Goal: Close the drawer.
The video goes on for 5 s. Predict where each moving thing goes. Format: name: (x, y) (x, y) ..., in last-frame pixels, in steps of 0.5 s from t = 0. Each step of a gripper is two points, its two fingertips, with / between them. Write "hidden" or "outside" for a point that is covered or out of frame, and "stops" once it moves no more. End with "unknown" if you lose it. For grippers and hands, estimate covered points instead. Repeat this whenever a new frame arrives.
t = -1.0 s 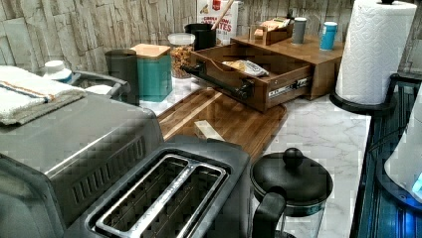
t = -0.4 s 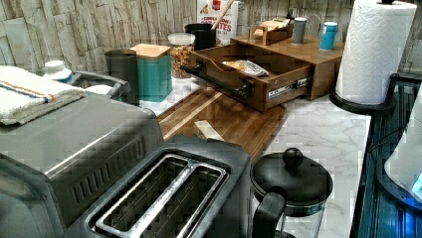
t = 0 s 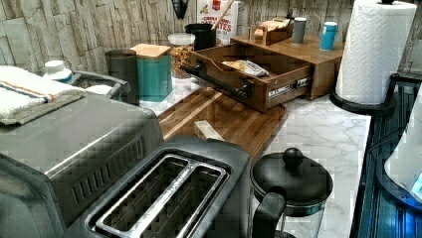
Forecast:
wooden drawer with black handle: (249, 75) (249, 75) (249, 75) (249, 75) (249, 75) (249, 75) (249, 75) (252, 74) (262, 71) (275, 67) (286, 64)
black robot gripper: (179, 19)/(182, 20) (181, 42)/(185, 43) (184, 66)/(187, 67) (183, 76)/(187, 77) (182, 78)/(186, 80) (188, 83)/(192, 84) (198, 85)/(202, 85) (204, 82)/(208, 83) (216, 78)/(220, 79) (234, 72)/(238, 73) (249, 68)/(253, 68)

